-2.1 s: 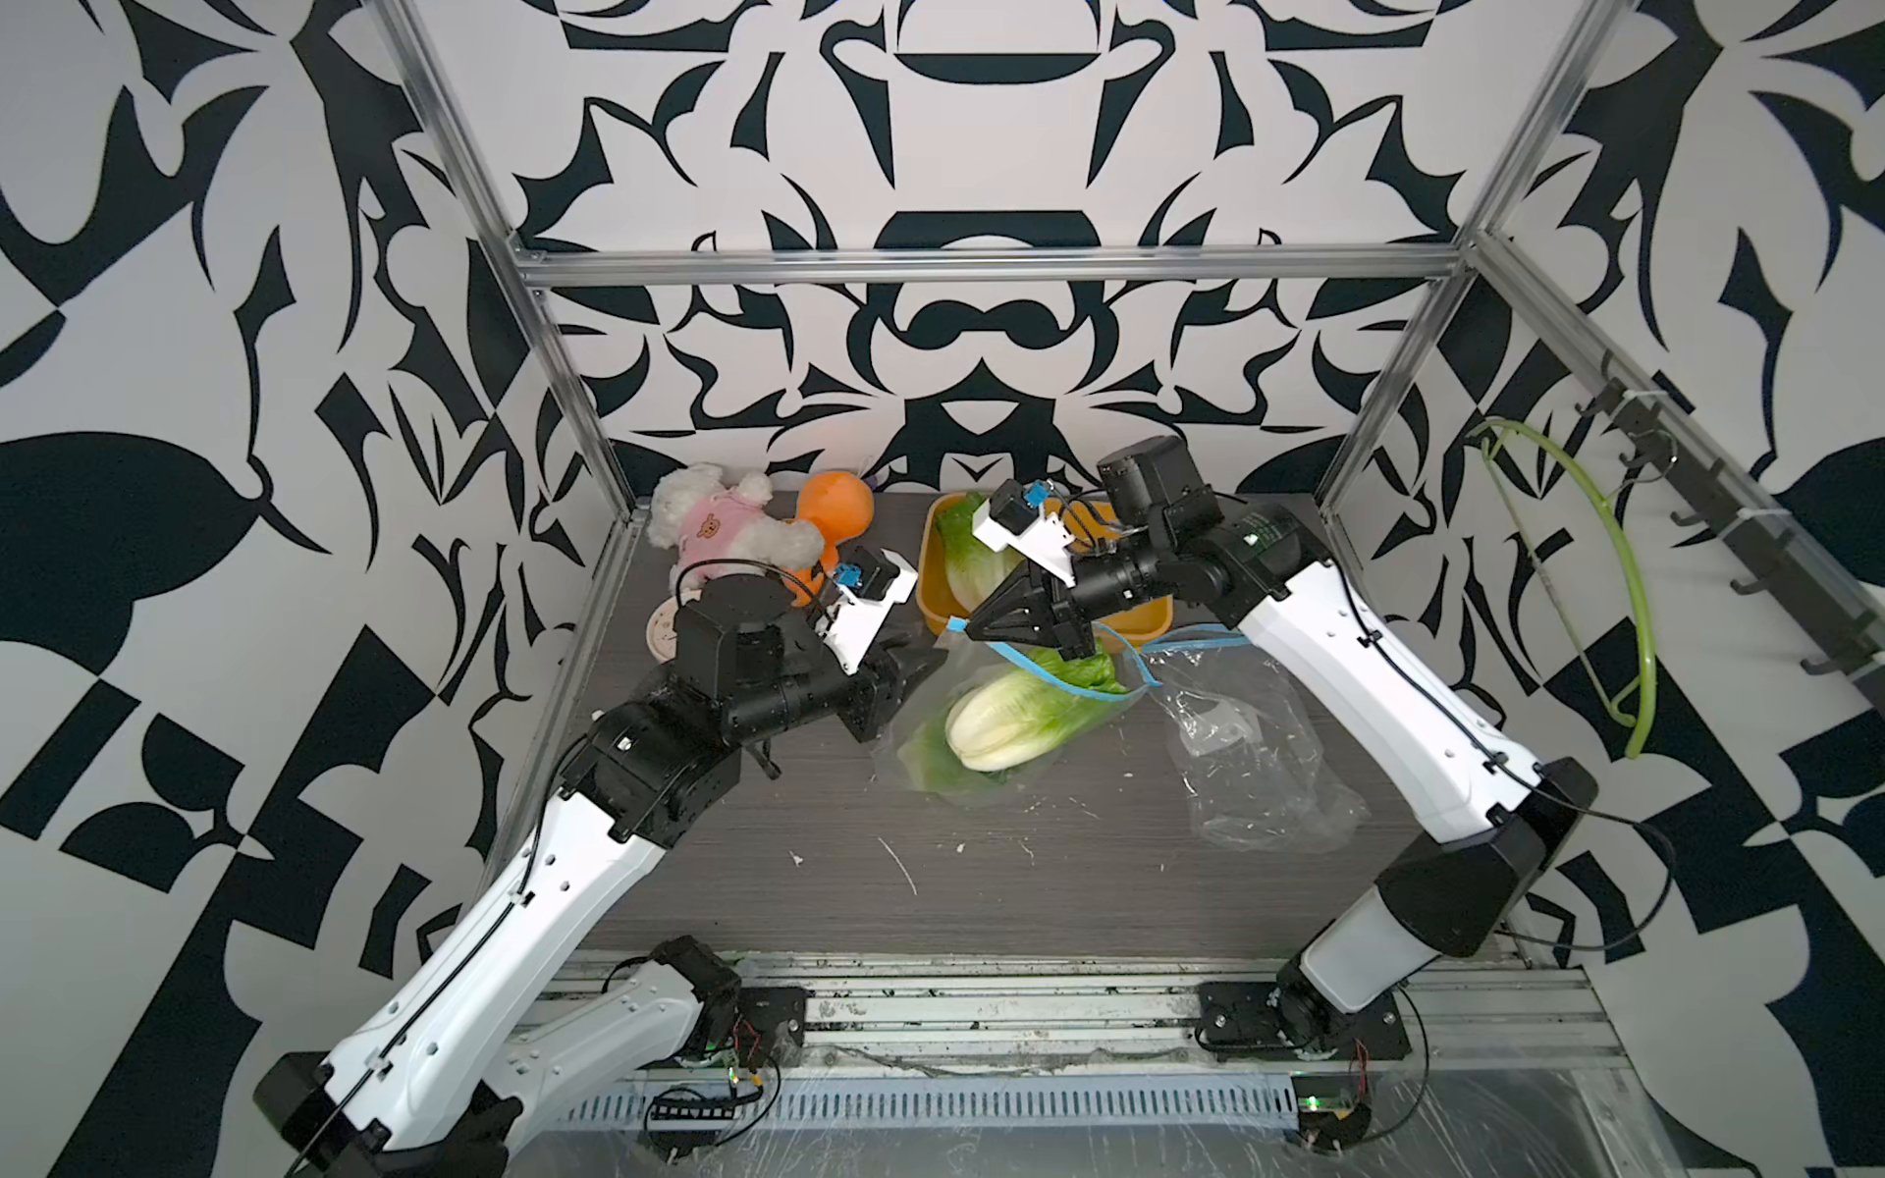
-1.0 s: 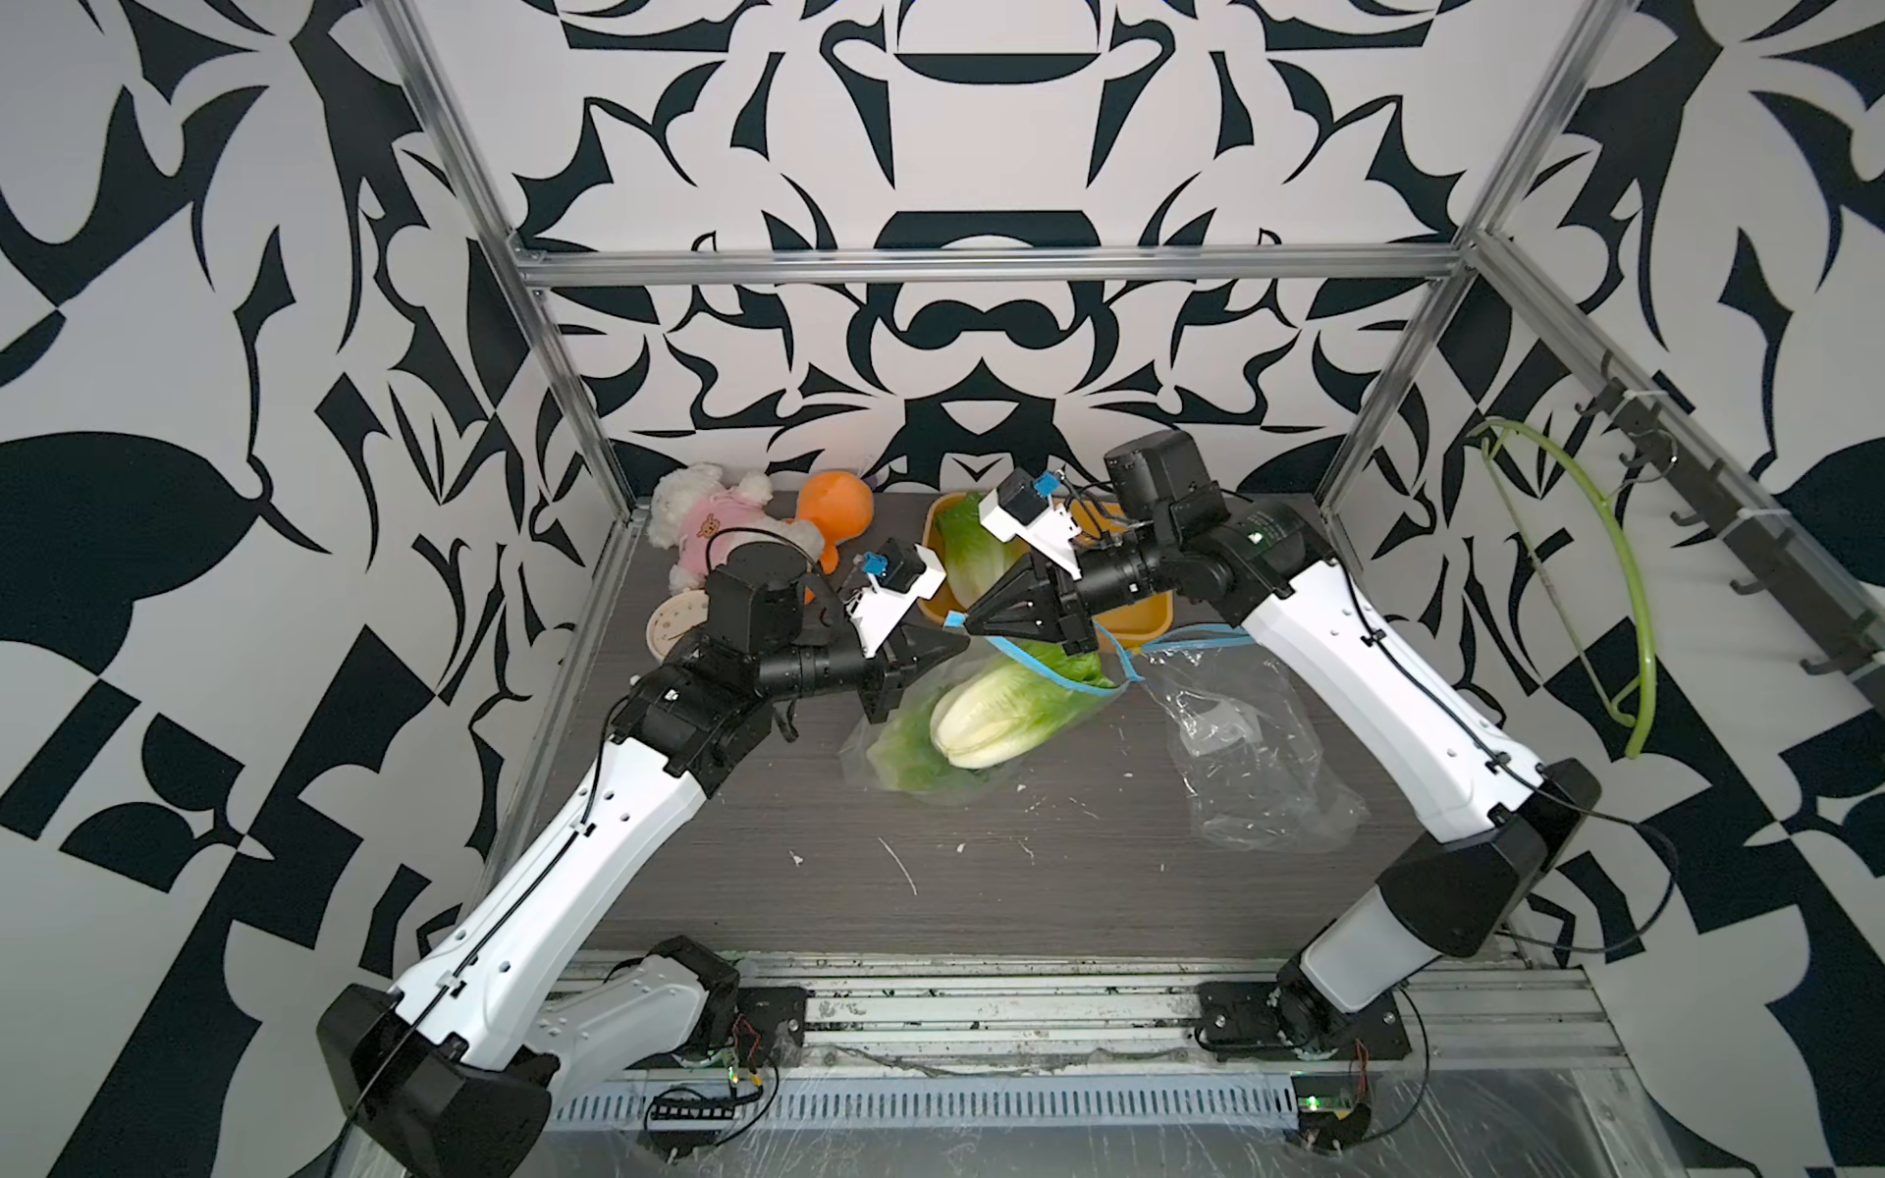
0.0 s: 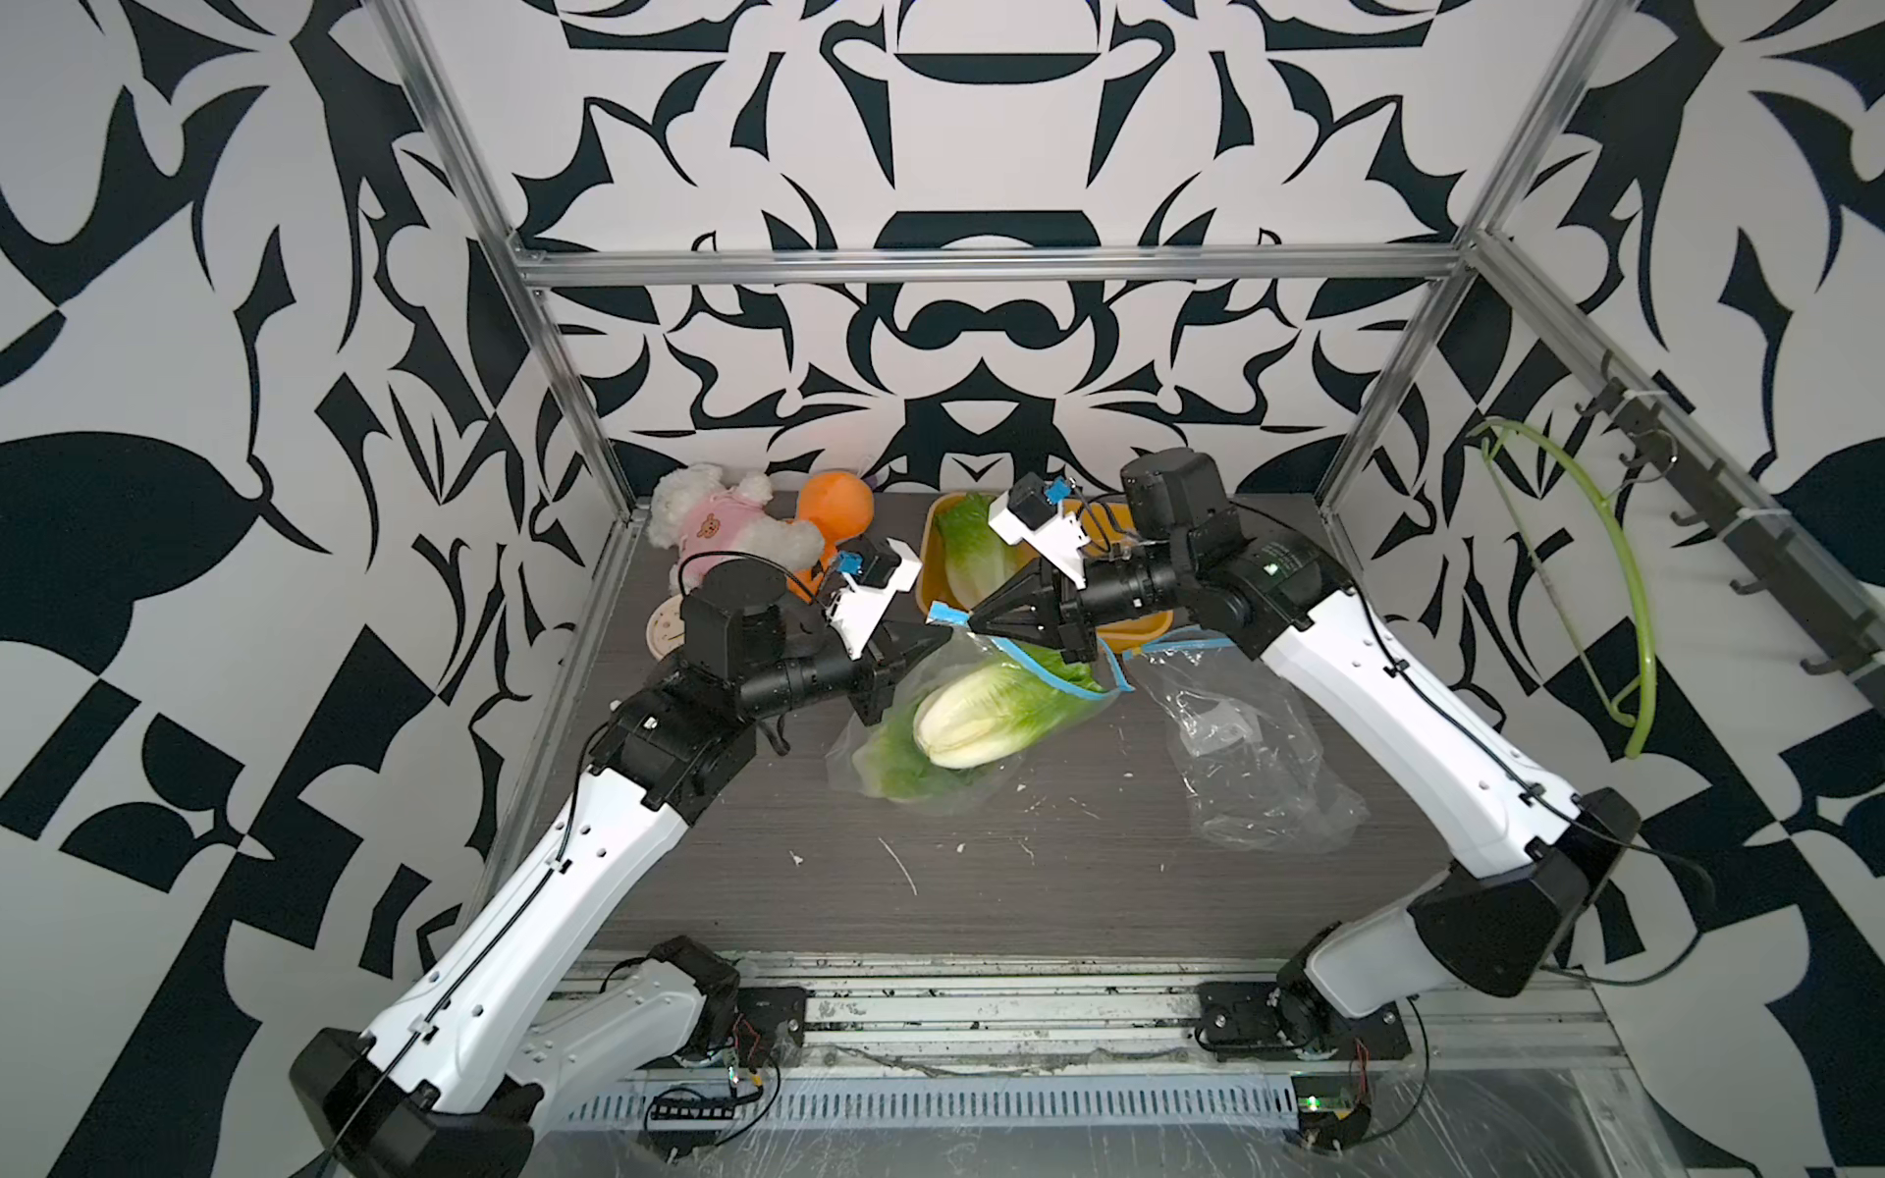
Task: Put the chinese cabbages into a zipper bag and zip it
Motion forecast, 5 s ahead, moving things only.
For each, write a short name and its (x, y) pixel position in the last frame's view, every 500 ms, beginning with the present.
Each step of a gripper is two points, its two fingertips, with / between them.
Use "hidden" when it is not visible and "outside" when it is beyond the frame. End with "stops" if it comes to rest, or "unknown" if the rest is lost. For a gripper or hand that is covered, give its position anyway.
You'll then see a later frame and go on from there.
zipper bag with cabbages: (969, 713) (961, 707) (953, 702) (966, 699) (898, 705) (930, 730) (935, 732) (917, 754) (908, 767) (945, 717) (1013, 692)
left gripper: (948, 627)/(942, 639) (927, 625)/(921, 636) (905, 622)/(900, 634) (911, 621)/(905, 633) (908, 621)/(902, 633) (926, 638)/(920, 650) (933, 659)/(927, 668) (929, 674)/(923, 683) (925, 680)/(920, 689) (930, 661)/(924, 670) (928, 666)/(904, 689)
right gripper: (966, 618)/(972, 630) (974, 618)/(980, 630) (982, 618)/(988, 630) (991, 618)/(997, 630) (1035, 604)/(1064, 630) (1041, 594)/(1074, 623) (1035, 587)/(1065, 614) (1022, 621)/(1040, 641) (1010, 640)/(1027, 653) (1043, 604)/(1053, 618) (1075, 588)/(1082, 605)

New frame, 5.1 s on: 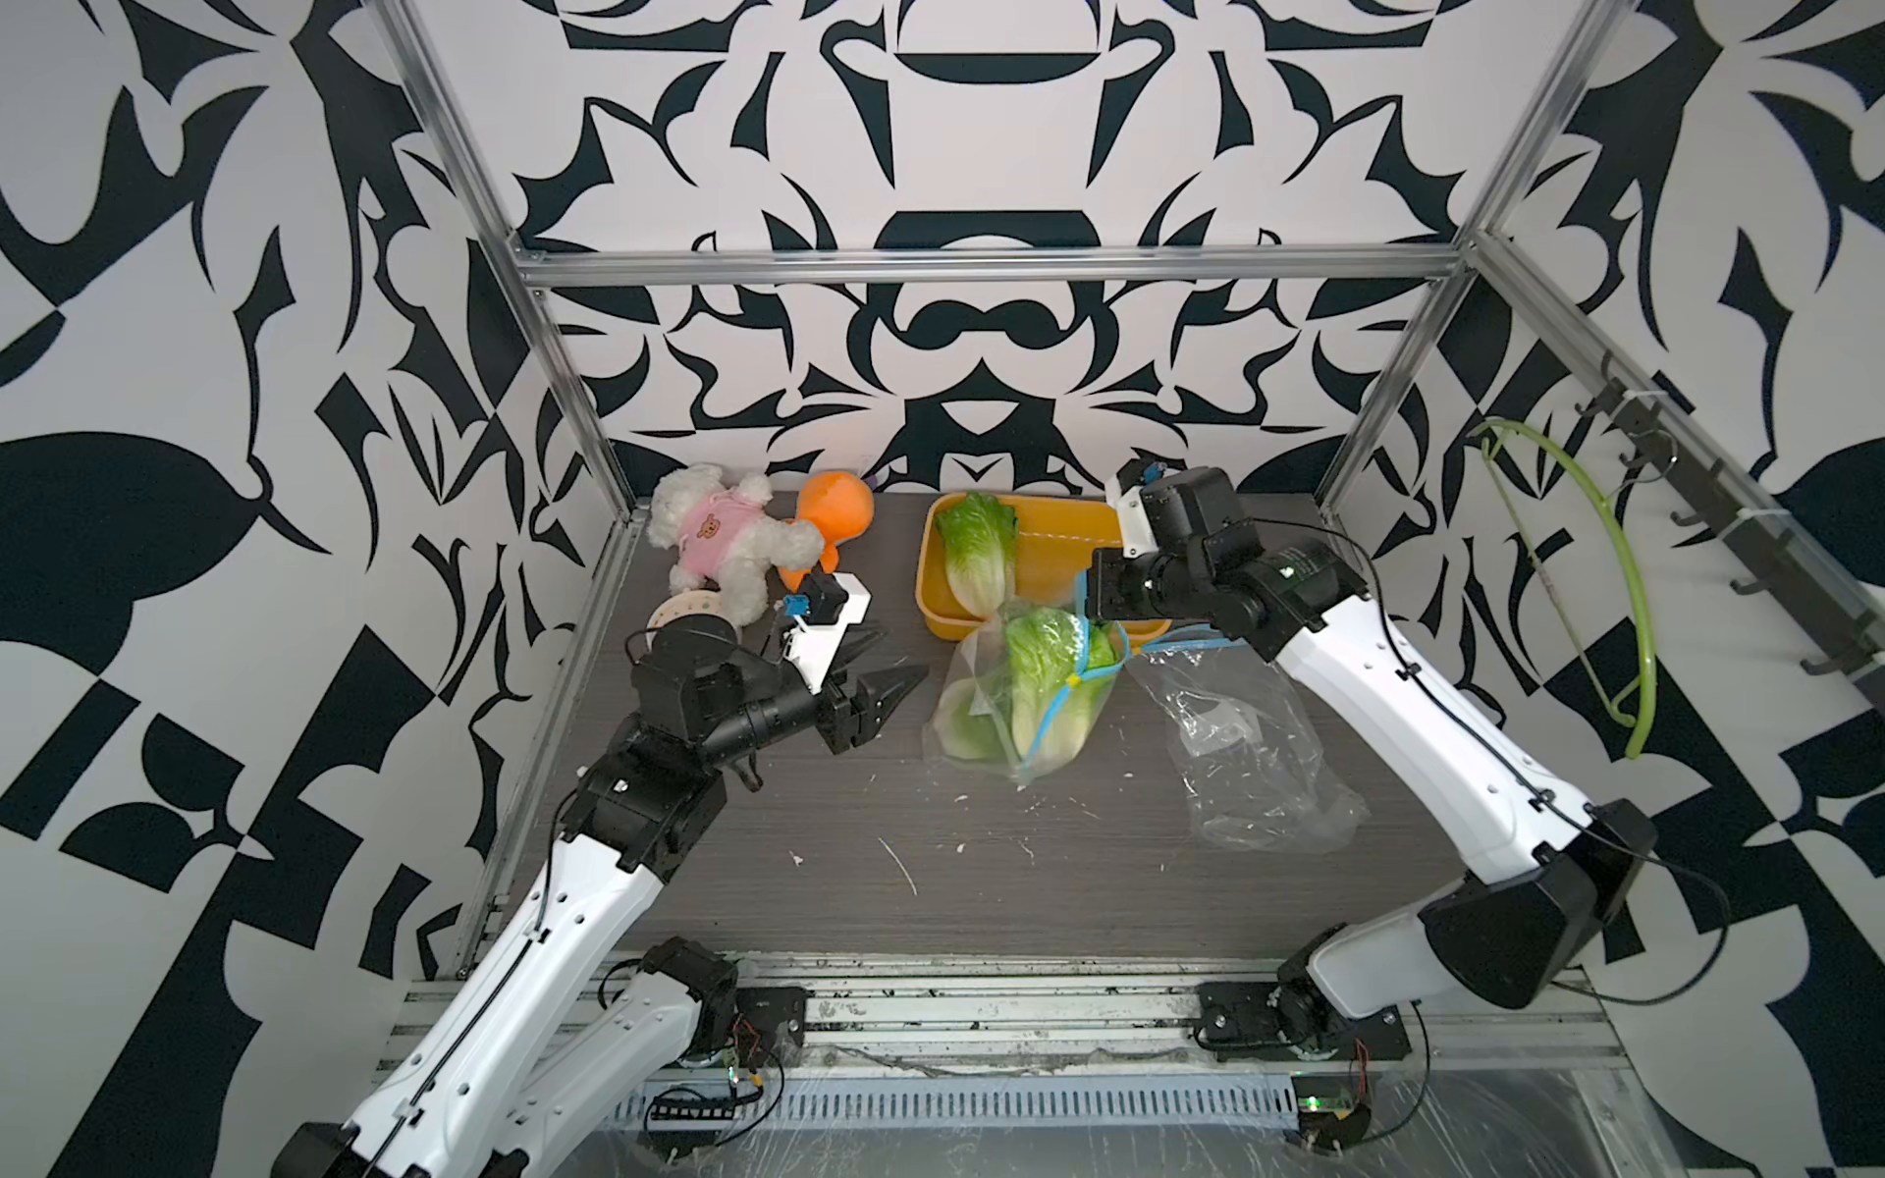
zipper bag with cabbages: (1028, 689) (1034, 683) (1043, 680) (1040, 669) (1035, 667) (1040, 672) (1026, 689) (1002, 710) (1009, 715) (1003, 719) (995, 723)
left gripper: (928, 669)/(898, 695) (1043, 722)/(1013, 745) (1078, 719)/(1057, 742) (1104, 707)/(1081, 724) (1081, 693)/(1062, 705) (1037, 676)/(1025, 687) (999, 667)/(990, 679) (969, 666)/(961, 677) stops
right gripper: (1081, 586)/(1087, 604) (1066, 580)/(1072, 598) (1063, 577)/(1069, 595) (1063, 577)/(1069, 595) (1067, 578)/(1073, 595) (1094, 579)/(1100, 597) (1106, 597)/(1112, 614) (1106, 619)/(1114, 636) (1095, 599)/(1118, 631) (1036, 625)/(1057, 664) (1033, 643)/(1053, 685)

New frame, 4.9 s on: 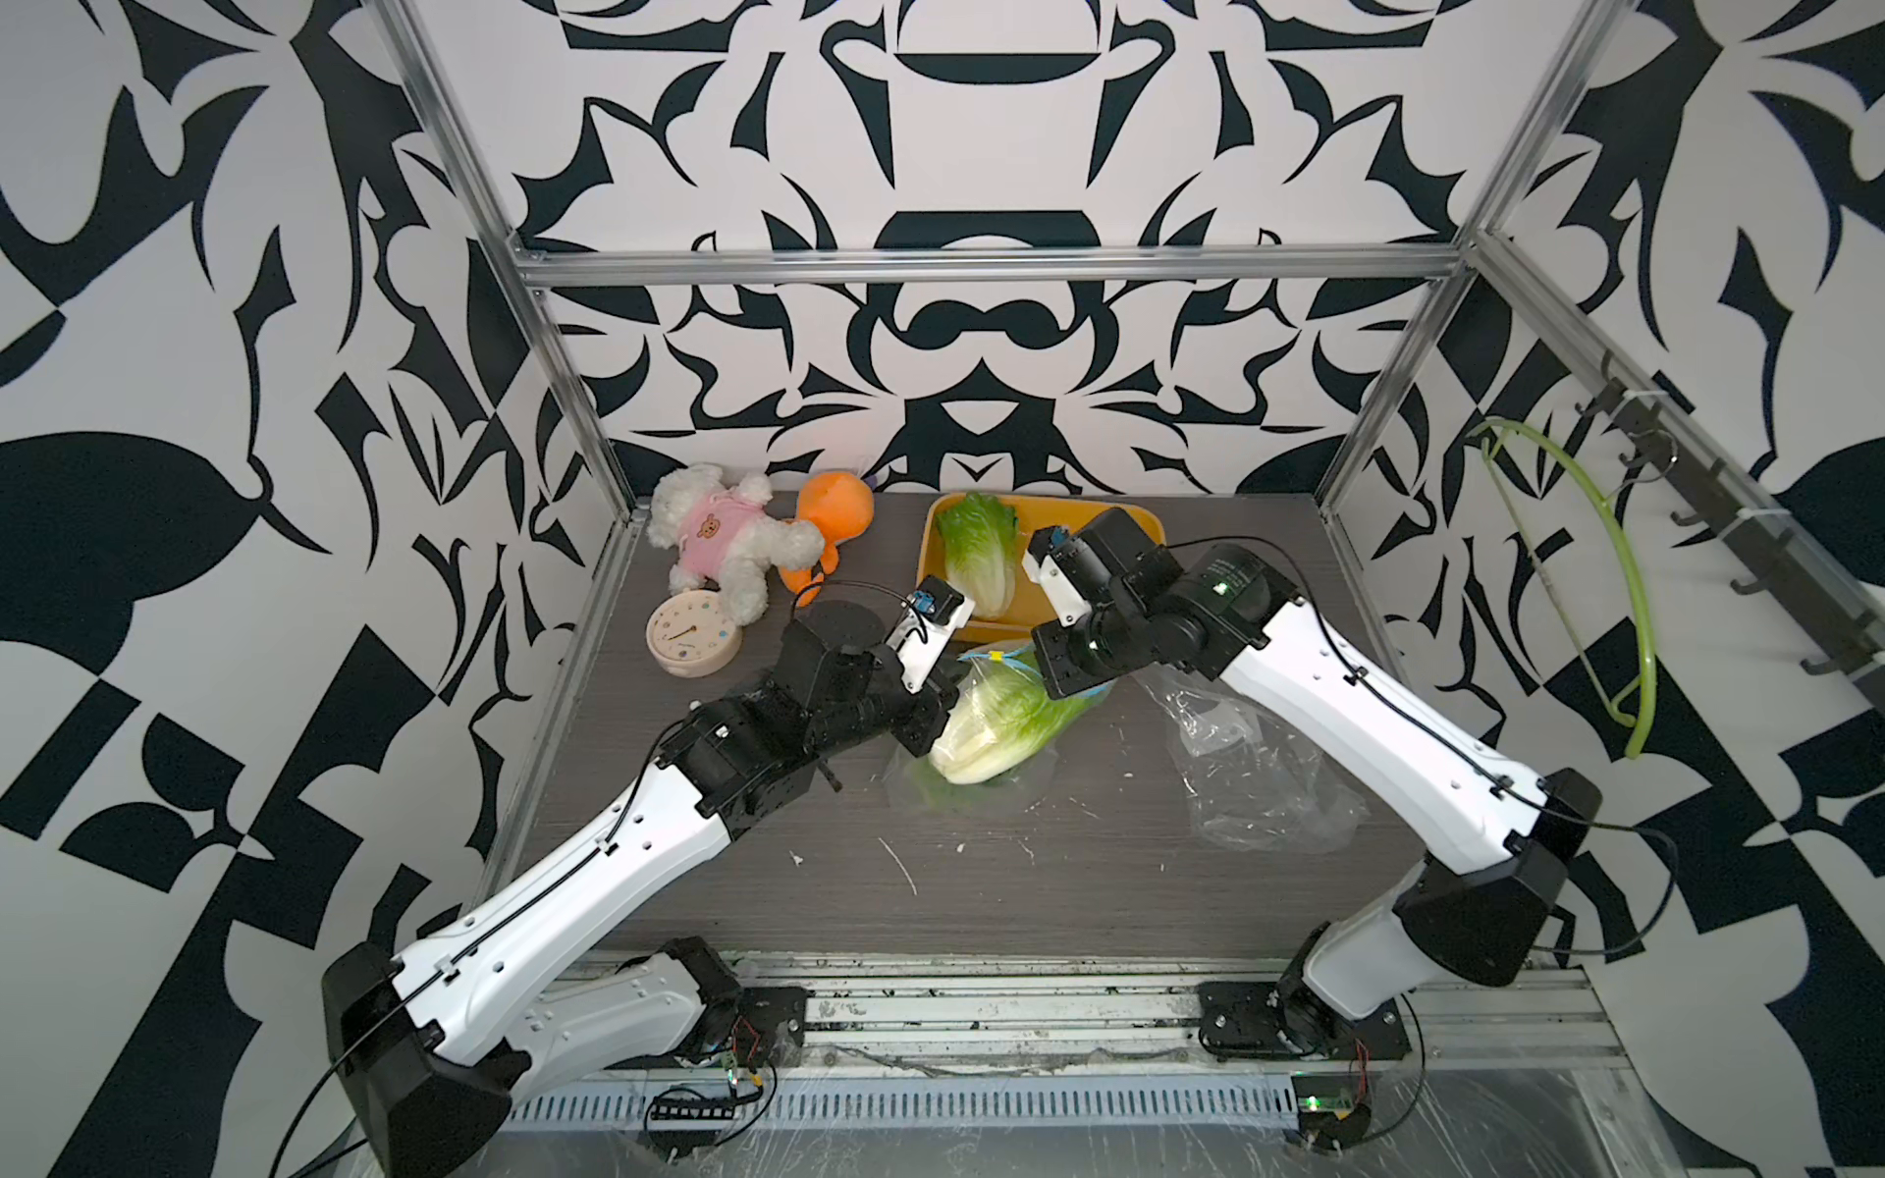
zipper bag with cabbages: (995, 724) (995, 713) (1002, 722) (1004, 723) (994, 715) (979, 709) (967, 708) (966, 705) (987, 688) (1009, 671) (1013, 667)
left gripper: (972, 663)/(963, 674) (984, 654)/(975, 666) (986, 660)/(977, 672) (985, 663)/(976, 674) (971, 659)/(962, 671) (951, 655)/(943, 667) (937, 648)/(928, 660) (938, 643)/(929, 655) (954, 638)/(945, 650) (970, 632)/(961, 644) (972, 622)/(963, 634)
right gripper: (1034, 645)/(1051, 689) (1028, 630)/(1060, 660) (999, 652)/(1027, 669) (988, 656)/(1010, 668) (988, 649)/(1002, 661) (991, 644)/(1000, 656) (998, 638)/(1005, 650) (1004, 632)/(1010, 643) (1003, 615)/(1010, 626) (1002, 598)/(1010, 609) (997, 593)/(1006, 605)

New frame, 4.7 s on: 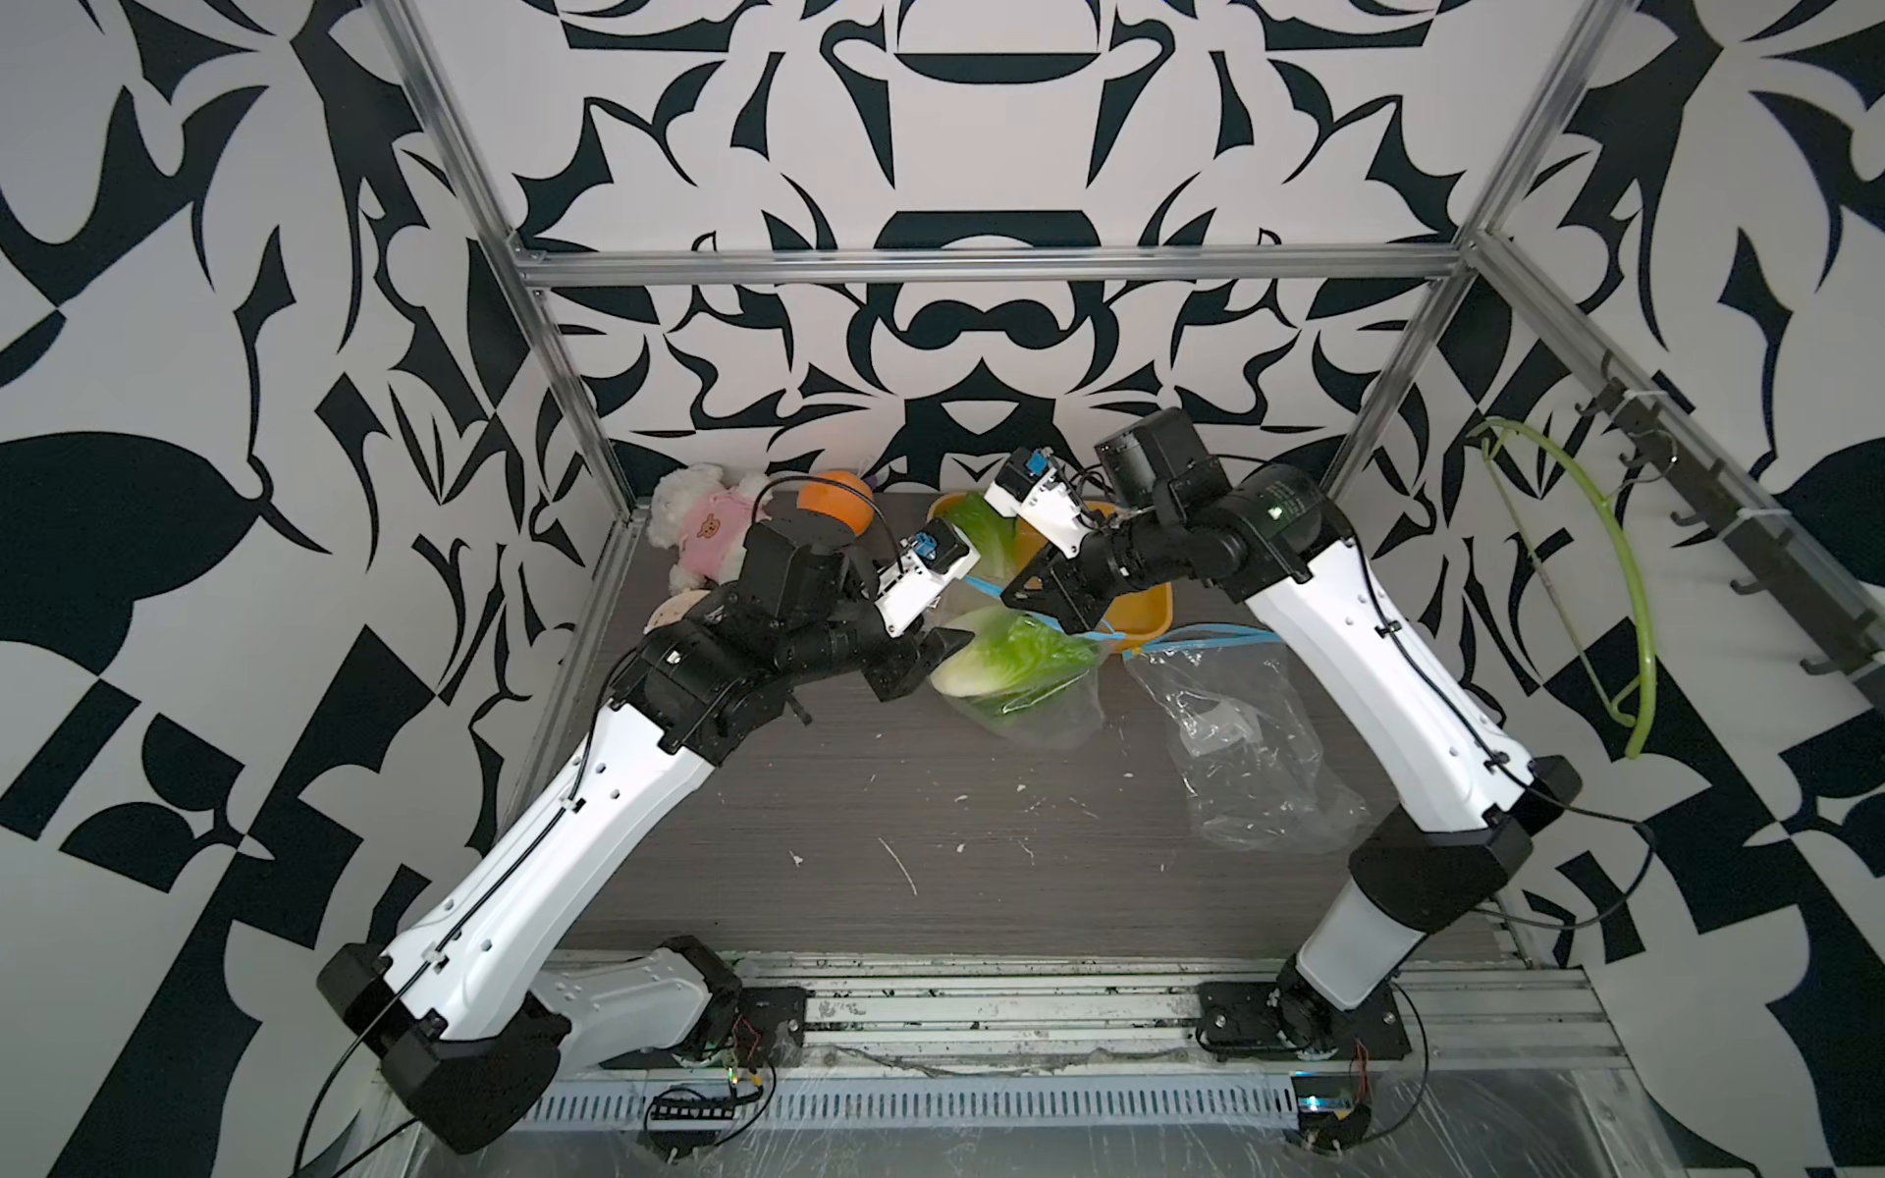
zipper bag with cabbages: (1016, 666) (1012, 667) (1007, 669) (993, 685) (989, 690) (992, 686) (988, 684) (982, 683) (979, 681) (958, 684) (923, 678)
left gripper: (975, 630)/(966, 642) (970, 618)/(962, 630) (966, 607)/(957, 618) (970, 607)/(964, 618) (976, 601)/(970, 612) (980, 592)/(974, 604) (976, 596)/(971, 608) (975, 597)/(969, 608) (969, 596)/(963, 608) (947, 599)/(941, 610) (914, 600)/(908, 612)

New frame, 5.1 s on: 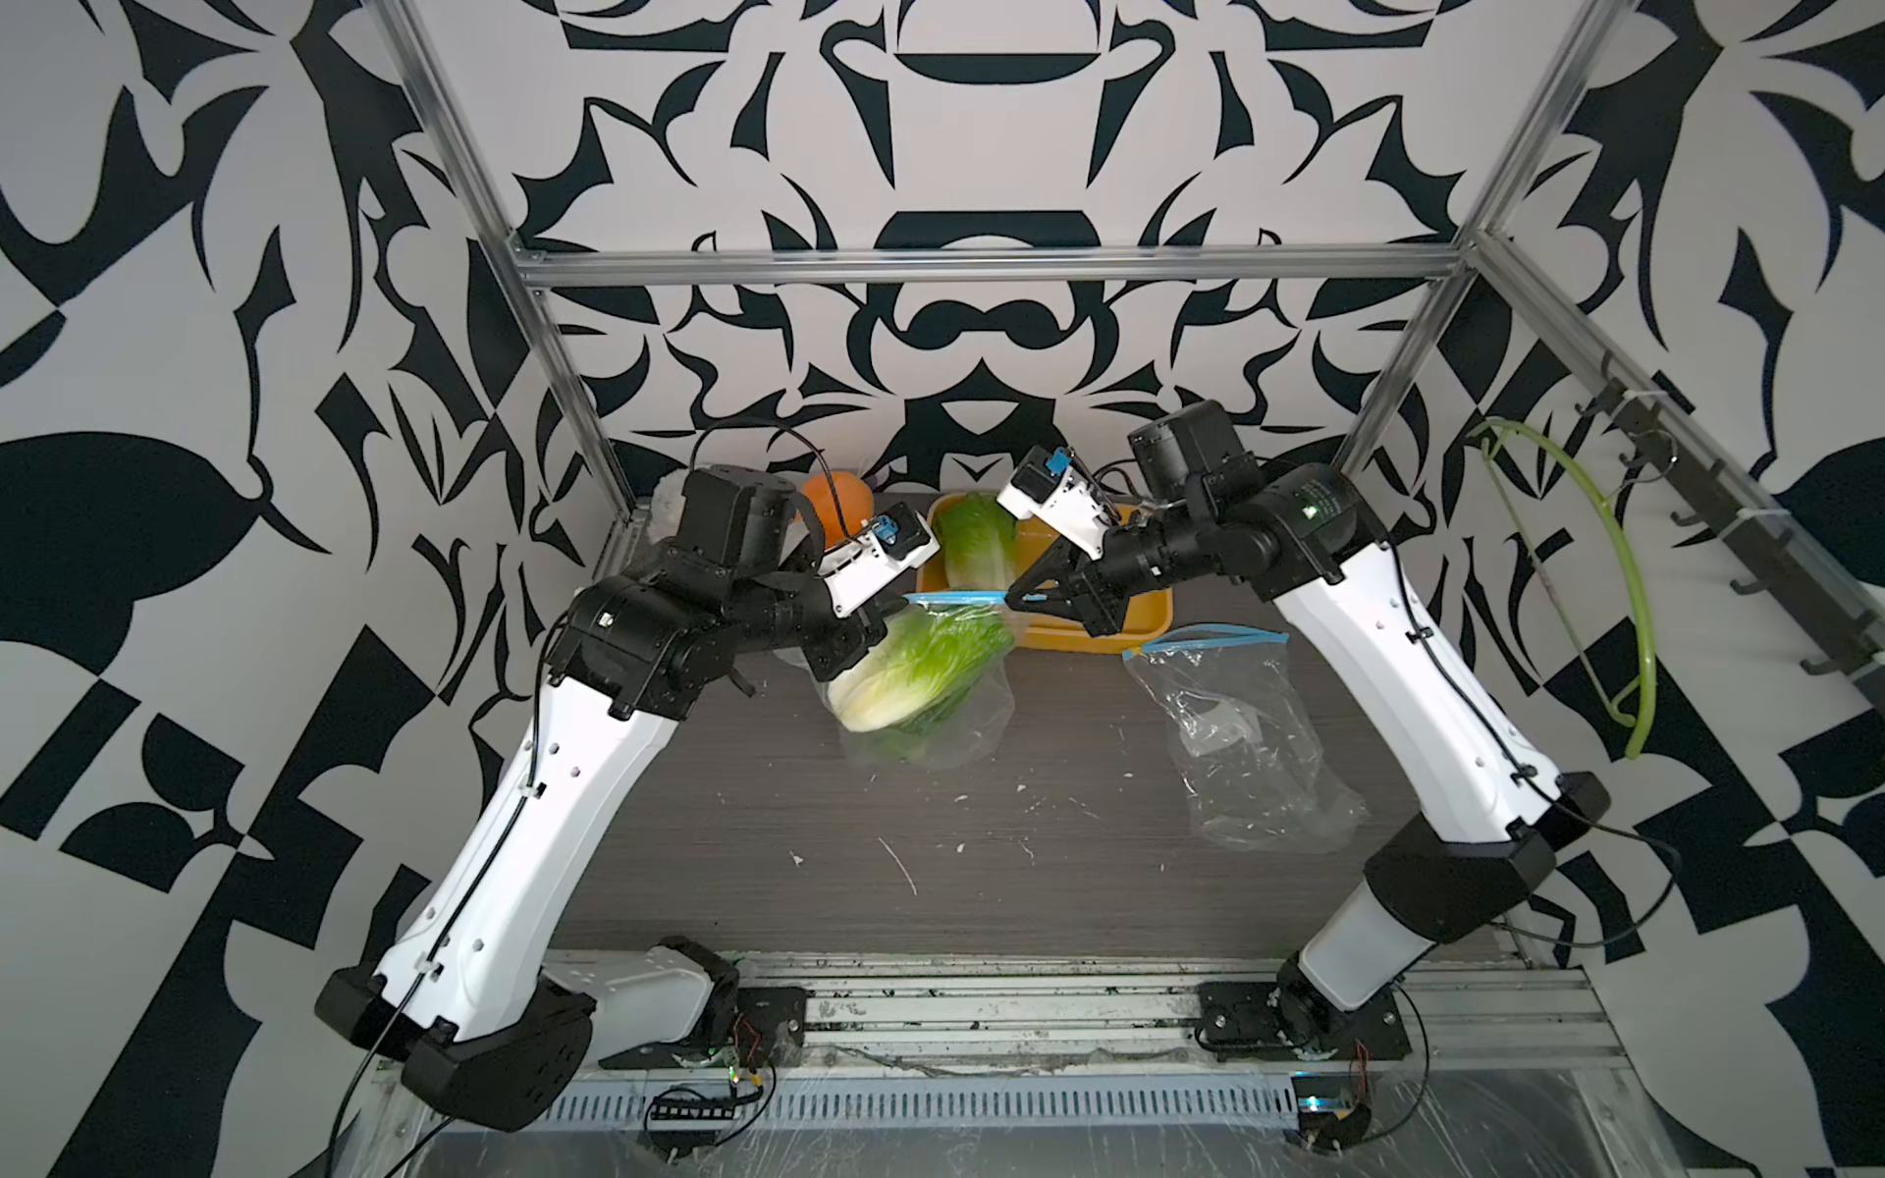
zipper bag with cabbages: (916, 677) (852, 658) (920, 724) (942, 744) (908, 738) (865, 729) (828, 722) stops
empty clear zipper bag: (1246, 739) (1246, 739) (1246, 739) (1246, 739) (1184, 752) (1107, 767) (1040, 780) (1031, 785) (1020, 791) (1019, 795) (1037, 776)
left gripper: (907, 601)/(901, 613) (844, 598)/(838, 610) (973, 723)/(958, 744) (1132, 752)/(1105, 785) (1130, 747)/(1106, 781) (1088, 743)/(1070, 774) (1066, 751)/(1054, 780) (1039, 795)/(1026, 824) (980, 829)/(965, 856) (958, 827)/(943, 853) (975, 780)/(963, 803)
right gripper: (1004, 595)/(1013, 607) (1038, 581)/(1074, 604) (1181, 617)/(1201, 643) (1260, 639)/(1282, 663) (1215, 666)/(1240, 691) (1143, 696)/(1171, 723) (1102, 704)/(1129, 732) (1107, 685)/(1127, 708) (1074, 694)/(1089, 712) (1093, 729)/(1110, 740) (1111, 710)/(1124, 720)

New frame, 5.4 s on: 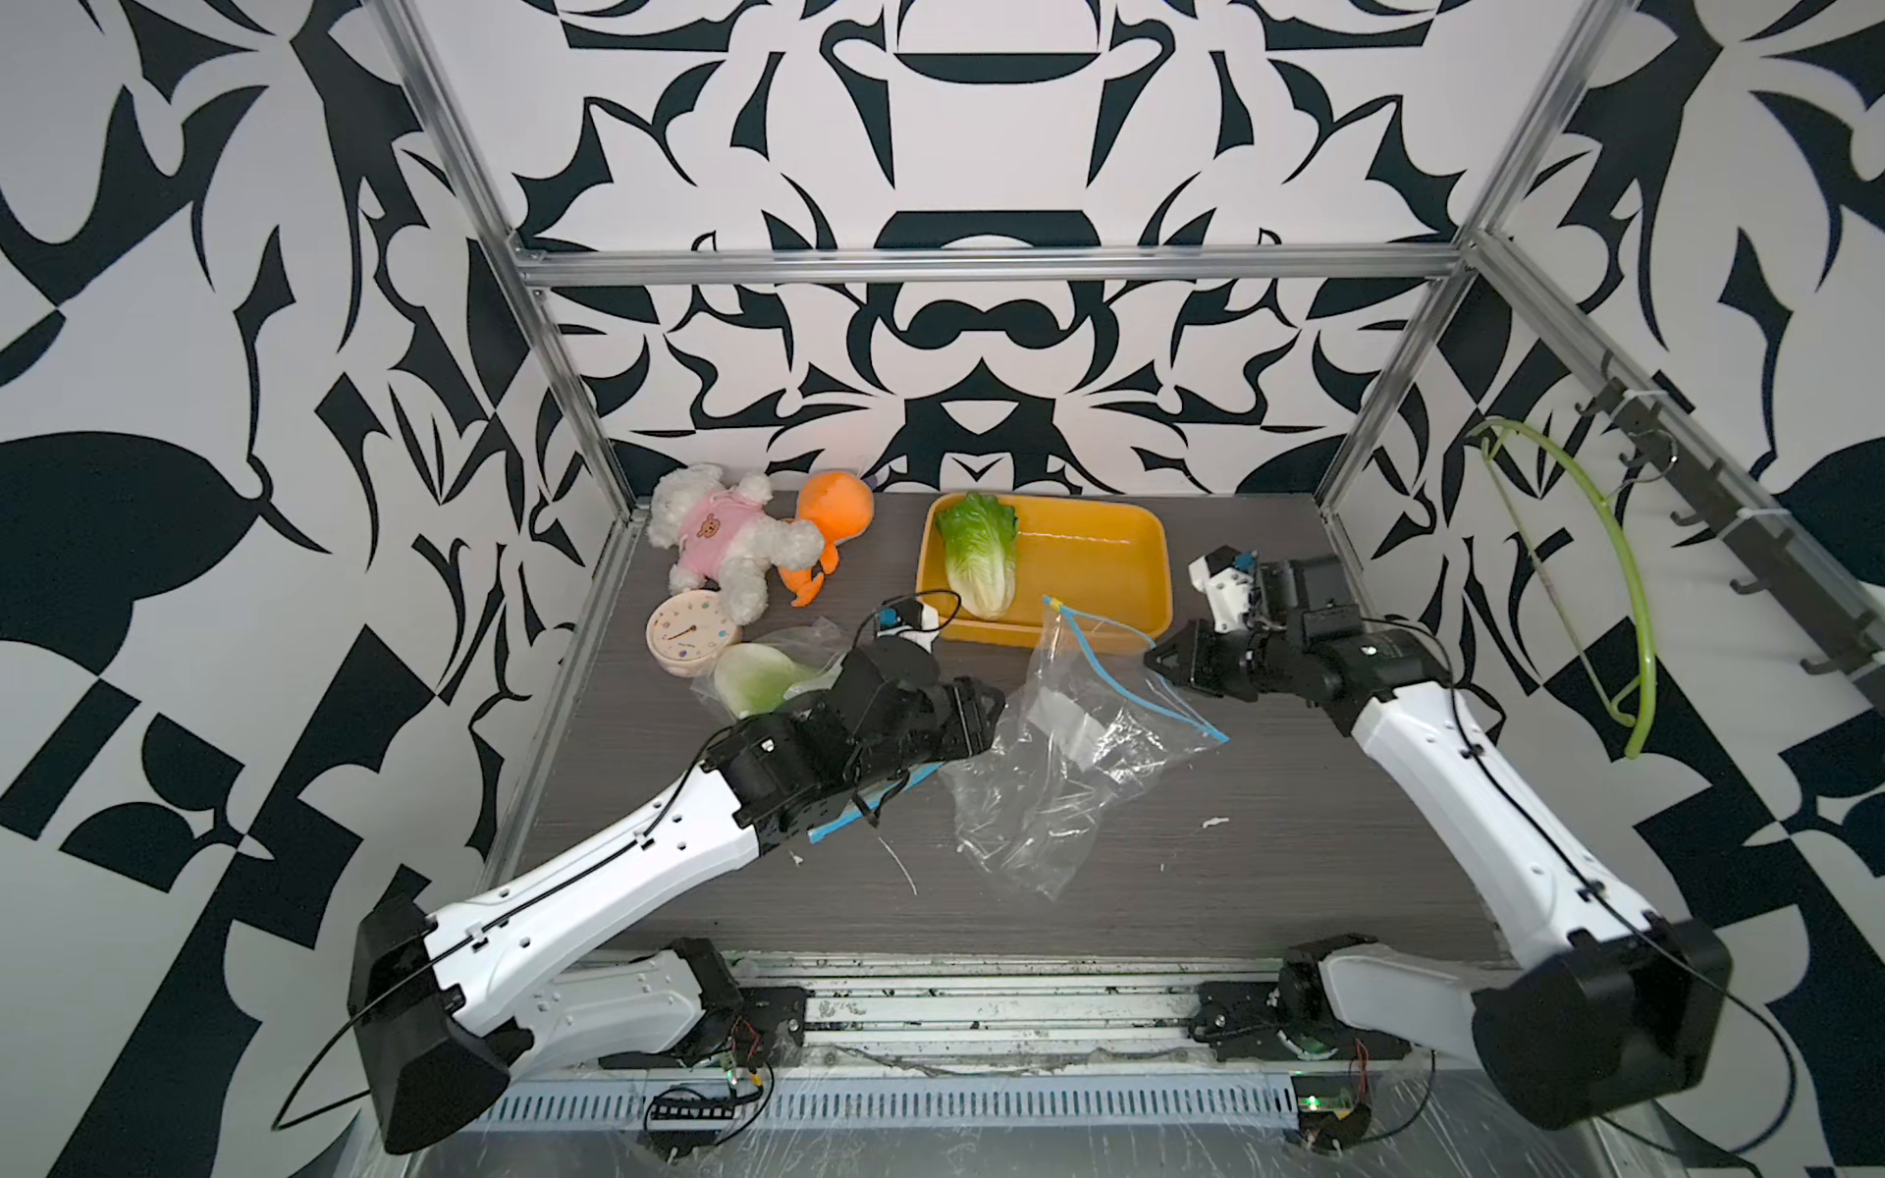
empty clear zipper bag: (1069, 742) (1092, 631) (1081, 635) (1061, 638) (1041, 641) (1007, 580) (887, 577) (892, 633) stops
left gripper: (1001, 704)/(993, 722) (1086, 613)/(1075, 637) (1094, 604)/(1084, 629) (1057, 618)/(1049, 638) (1021, 633)/(1014, 646) (990, 598)/(984, 613) (919, 562)/(913, 577) (946, 586)/(937, 598) (931, 590)/(922, 602) (907, 587)/(899, 598) (912, 581)/(903, 593)
right gripper: (1143, 654)/(1152, 666) (1153, 592)/(1160, 604) (1141, 602)/(1150, 614) (1143, 619)/(1152, 631) (1145, 636)/(1154, 647) (1099, 589)/(1110, 601) (1043, 536)/(1078, 568) (1010, 560)/(1028, 586) (986, 543)/(1001, 569) (979, 521)/(991, 545) (1001, 521)/(1013, 544)

